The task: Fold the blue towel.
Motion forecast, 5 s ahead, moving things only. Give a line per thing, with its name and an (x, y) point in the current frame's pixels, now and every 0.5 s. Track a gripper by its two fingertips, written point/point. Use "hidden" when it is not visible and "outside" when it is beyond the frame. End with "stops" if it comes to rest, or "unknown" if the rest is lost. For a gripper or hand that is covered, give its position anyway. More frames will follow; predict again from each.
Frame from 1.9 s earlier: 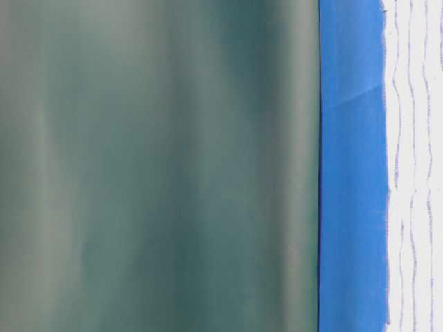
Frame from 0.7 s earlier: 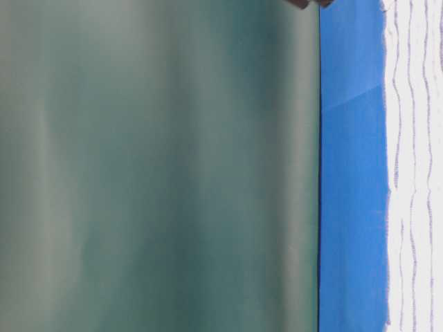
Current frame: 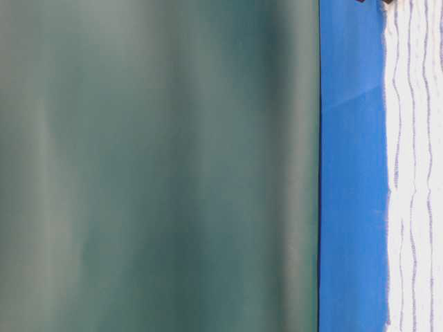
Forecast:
white towel with blue stripes: (415, 166) (414, 166) (413, 167) (408, 167) (392, 164) (385, 162) (415, 180) hidden hidden hidden hidden
right gripper: (361, 1)/(388, 3) (367, 4)/(389, 7) (377, 8)/(381, 6) (355, 13)/(361, 8) (314, 13)/(320, 8) outside outside outside outside outside outside
left gripper: outside (374, 331)/(396, 324) (388, 325)/(392, 327) (383, 326)/(388, 329) outside outside outside outside outside outside outside

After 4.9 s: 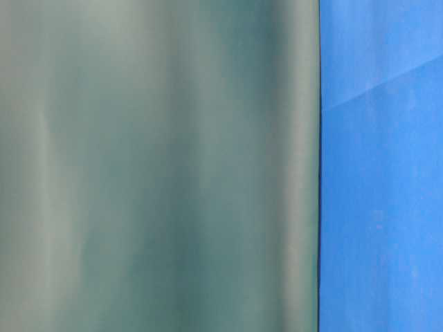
white towel with blue stripes: hidden hidden hidden (386, 156) (370, 141) (347, 91) (358, 69) (372, 107) (380, 148) (391, 166) (400, 176)
right gripper: outside outside outside outside (237, 25)/(242, 20) (214, 62)/(220, 58) (222, 104)/(227, 99) (265, 137)/(270, 132) (296, 174)/(301, 168) (295, 192)/(300, 186) (289, 189)/(294, 183)
left gripper: outside outside outside outside (341, 223)/(351, 231) (340, 88)/(353, 96) (358, 3)/(375, 6) (414, 44)/(421, 50) (442, 125)/(442, 136) (422, 197)/(427, 209) (387, 245)/(399, 256)

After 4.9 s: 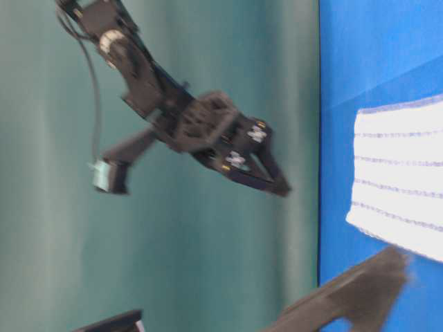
white towel with blue stripes: (400, 176) (400, 176) (400, 176) (400, 176) (399, 178) (395, 183) (390, 183) (383, 181) (377, 180) (412, 189) (433, 189)
right gripper: (284, 195)/(289, 189) (307, 166)/(312, 160) (330, 137)/(335, 131) (359, 130)/(364, 123) (366, 138)/(370, 127) (360, 144)/(364, 128) (345, 140)/(350, 133) (339, 127)/(346, 119) (334, 115)/(342, 106) (400, 101)/(407, 92) (440, 83)/(442, 76)
left gripper: (393, 248)/(406, 260) (365, 234)/(375, 242) (337, 219)/(345, 224) (356, 210)/(363, 216) (361, 211)/(367, 217) (358, 216)/(364, 222) (355, 219)/(361, 224) (349, 230)/(357, 236) (343, 241)/(352, 249) (397, 278)/(410, 289) (436, 308)/(442, 320)

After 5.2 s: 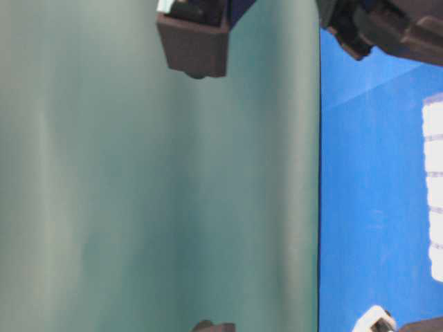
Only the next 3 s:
right gripper: (442, 75)/(442, 68) (442, 86)/(442, 59) outside outside outside outside outside

